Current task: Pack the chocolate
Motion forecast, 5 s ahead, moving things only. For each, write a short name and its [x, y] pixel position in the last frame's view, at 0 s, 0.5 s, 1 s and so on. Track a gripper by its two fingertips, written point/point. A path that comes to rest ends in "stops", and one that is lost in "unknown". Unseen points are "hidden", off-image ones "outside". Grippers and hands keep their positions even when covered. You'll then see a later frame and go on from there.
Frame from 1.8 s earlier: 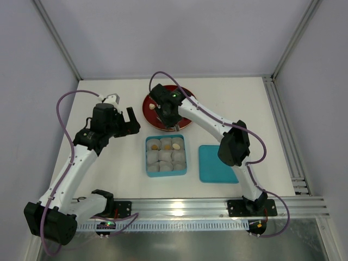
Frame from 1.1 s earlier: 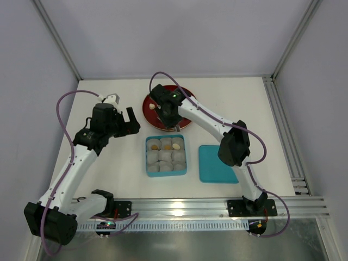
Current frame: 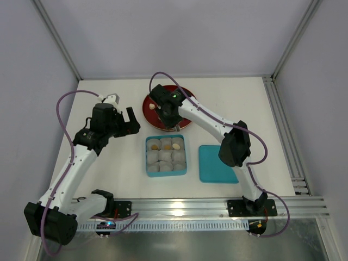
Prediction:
brown chocolate: [159, 120] [159, 120] [160, 118] [161, 117] [160, 118] [159, 120] [156, 131] [154, 146] [153, 156] [153, 159] [153, 161]
robot's right gripper: [170, 128]/[174, 125] [170, 127]/[174, 125] [171, 127]/[175, 124] [171, 125]/[175, 123] [173, 123]/[177, 120] [172, 132]/[176, 129] [172, 146]/[177, 143] [170, 161]/[174, 157] [168, 165]/[173, 162] [167, 168]/[171, 164] [166, 169]/[171, 165]

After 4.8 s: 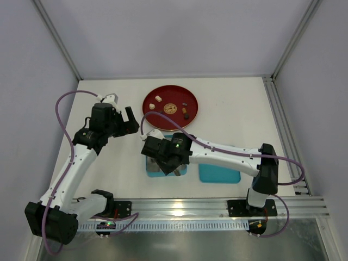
robot's right gripper: [167, 169]/[171, 165] [166, 169]/[171, 165] [168, 165]/[173, 161] [182, 141]/[187, 138] [186, 120]/[192, 118] [194, 122]/[200, 120] [193, 124]/[199, 121] [193, 125]/[199, 123] stops

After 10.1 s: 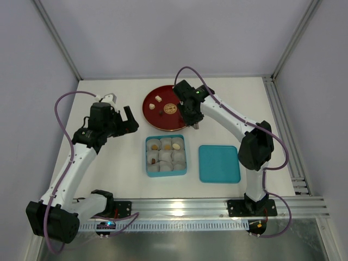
dark round chocolate: hidden hidden hidden hidden [169, 127] [165, 145] [164, 153] [165, 157] stops
robot's right gripper: [189, 126]/[194, 124] [190, 125]/[194, 123] [189, 124]/[194, 122] [186, 127]/[191, 124] [186, 144]/[190, 141] [184, 163]/[189, 160] [180, 166]/[185, 163] [179, 169]/[184, 165] [178, 169]/[183, 165] [179, 160]/[185, 156] [190, 121]/[197, 118]

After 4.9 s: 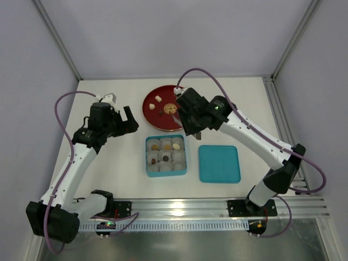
caramel rectangular chocolate: hidden [184, 111] [184, 111] [184, 111] [184, 111] [184, 111] [185, 111] [185, 111] [184, 110] [182, 107] [176, 108]
robot's right gripper: [187, 131]/[193, 128] [192, 110]/[197, 108] [192, 114]/[197, 113] [191, 118]/[197, 116] [192, 117]/[197, 115] [192, 117]/[197, 116] [192, 117]/[197, 116] [193, 117]/[197, 116] [192, 116]/[196, 114] [190, 115]/[194, 114] [189, 118]/[193, 116]

